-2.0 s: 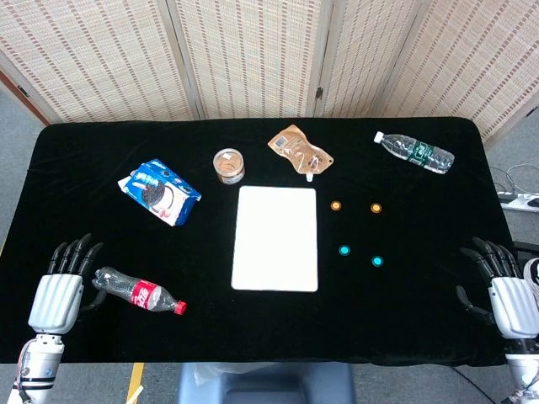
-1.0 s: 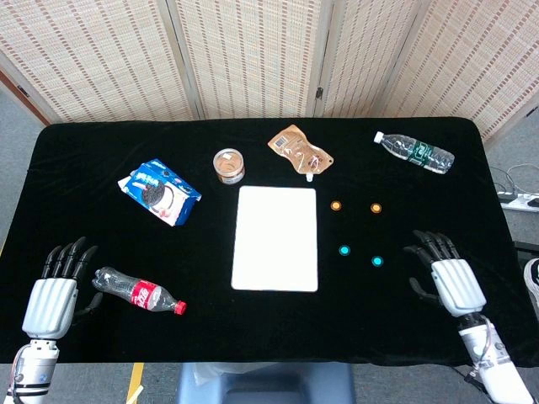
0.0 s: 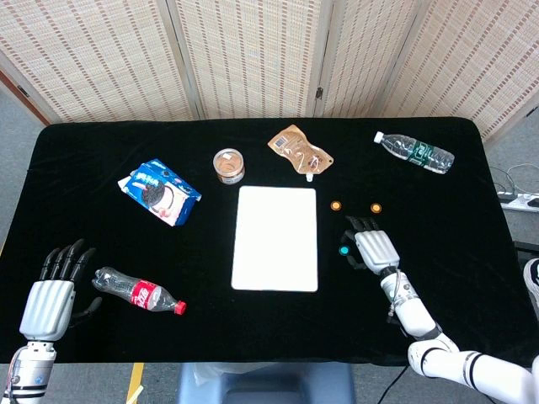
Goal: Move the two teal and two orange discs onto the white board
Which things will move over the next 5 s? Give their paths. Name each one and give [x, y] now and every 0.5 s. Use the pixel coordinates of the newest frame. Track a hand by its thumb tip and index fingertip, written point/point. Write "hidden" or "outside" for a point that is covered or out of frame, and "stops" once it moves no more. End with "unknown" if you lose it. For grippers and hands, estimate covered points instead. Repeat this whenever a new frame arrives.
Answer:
teal disc: [344, 250] [344, 250] [344, 250] [339, 249] [319, 253] [285, 261] [272, 264] stops
right hand: [347, 256]/[341, 242] [346, 256]/[341, 244] [345, 255]/[340, 244] [340, 255]/[335, 244] [320, 258]/[313, 245] [289, 265]/[277, 245] [309, 262]/[297, 241] [359, 265]/[351, 246] [378, 268]/[373, 252] stops

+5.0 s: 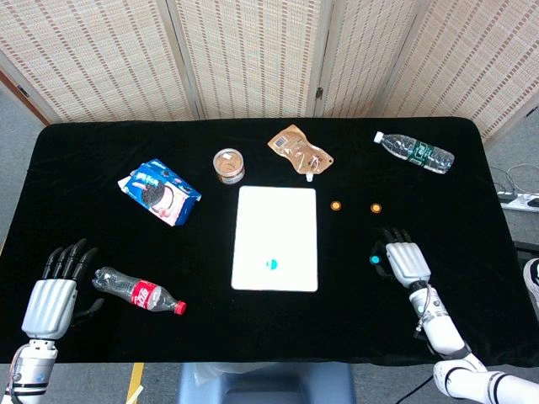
teal disc: [375, 259] [324, 258] [296, 262] [289, 265] stops
orange disc: [335, 205] [335, 205] [335, 205] [335, 205] [335, 205] hidden [335, 205] [335, 205] [335, 206] [337, 204] [308, 221]
right hand: [376, 265]/[371, 254] [327, 263]/[319, 251] [300, 267]/[292, 256] [292, 271]/[284, 259] [298, 263]/[288, 247] [330, 233]/[321, 213] [344, 215]/[338, 197] [339, 212]/[334, 199] [339, 212]/[334, 200] [340, 210]/[336, 198] [312, 227]/[306, 215]

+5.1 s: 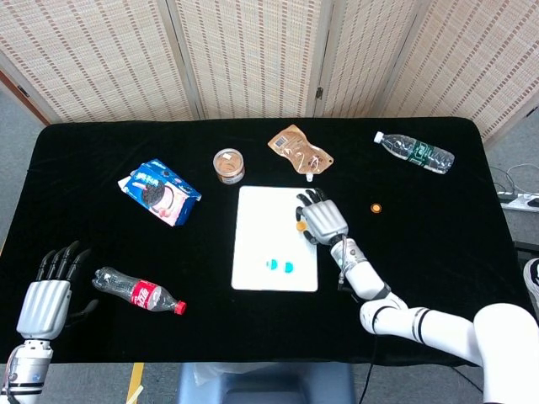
orange disc: [301, 226] [277, 239] [273, 235] stops
orange disc: [376, 208] [376, 208] [376, 208] hidden hidden [376, 208] [376, 208] [375, 208] [362, 207] [310, 222] [289, 231]
right hand: [305, 231]/[298, 220] [281, 244]/[273, 233] [277, 239]/[267, 223] [310, 227]/[301, 208] [361, 215]/[355, 196] [377, 215]/[373, 200] [377, 214]/[374, 202] [375, 214]/[373, 202] [363, 213]/[359, 202] [312, 229]/[306, 218] [292, 237]/[284, 227]

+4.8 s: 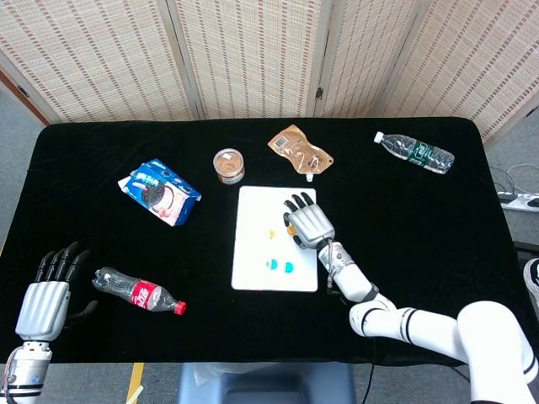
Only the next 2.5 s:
right hand: [295, 236]/[287, 226] [288, 239]/[280, 229] [287, 240]/[280, 230] [294, 236]/[283, 219] [341, 224]/[333, 198] [413, 238]/[412, 196]

